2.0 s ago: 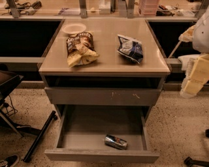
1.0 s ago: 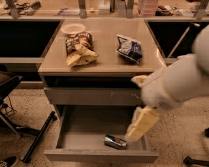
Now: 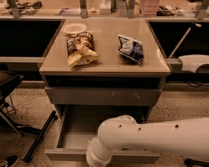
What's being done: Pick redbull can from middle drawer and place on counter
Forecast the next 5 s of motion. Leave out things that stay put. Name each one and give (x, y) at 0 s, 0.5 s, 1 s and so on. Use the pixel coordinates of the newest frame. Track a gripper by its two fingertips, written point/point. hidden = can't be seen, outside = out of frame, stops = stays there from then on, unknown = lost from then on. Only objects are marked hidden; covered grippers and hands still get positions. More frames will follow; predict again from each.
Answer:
robot gripper: (92, 166)/(89, 143) (92, 166)/(91, 146) (100, 166)/(104, 138) (109, 162)/(120, 129) (110, 159)/(122, 127) (107, 155)/(120, 127) (108, 147)/(121, 123) (108, 147)/(121, 124) (106, 145)/(119, 124) (103, 144)/(117, 125) (102, 145)/(117, 127)

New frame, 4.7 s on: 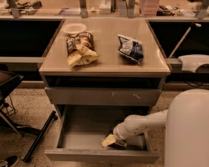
redbull can: (116, 142) (116, 142) (117, 142) (120, 141) (122, 141) (119, 140) (118, 130) (117, 132) (117, 133) (120, 131) (124, 129)
robot gripper: (103, 145)/(117, 126) (102, 145)/(117, 127) (104, 143)/(116, 129) (108, 140)/(116, 132) (111, 138)/(117, 132) (109, 136)/(114, 130) (107, 126)/(113, 120) (107, 127)/(112, 121) (106, 129)/(112, 122) (108, 127)/(114, 120) (111, 125)/(116, 119)

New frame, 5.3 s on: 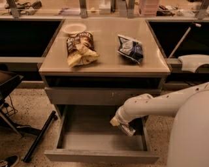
redbull can: (126, 128) (136, 145) hidden hidden hidden (143, 126) (137, 110) (125, 90) (113, 80) (107, 74) (110, 70)
robot gripper: (112, 124)/(118, 117) (120, 140)/(127, 133) (123, 155)/(131, 147) (122, 158)/(131, 149) (118, 135)/(128, 126) (115, 120)/(125, 110) (112, 107)/(121, 97) (105, 89)/(113, 80) (95, 80)/(102, 72) (90, 75)/(97, 67) (93, 70)/(100, 63)

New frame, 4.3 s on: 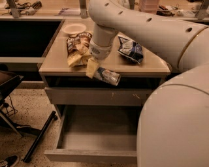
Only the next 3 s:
redbull can: (106, 76) (109, 71) (114, 65) (118, 60) (118, 58) (118, 57) (119, 56)
robot gripper: (89, 76)/(96, 68) (92, 72)/(99, 64) (98, 66)/(105, 58) (102, 62)/(109, 53) (103, 59)/(110, 51) (103, 59)/(112, 50) (104, 59)/(113, 48)

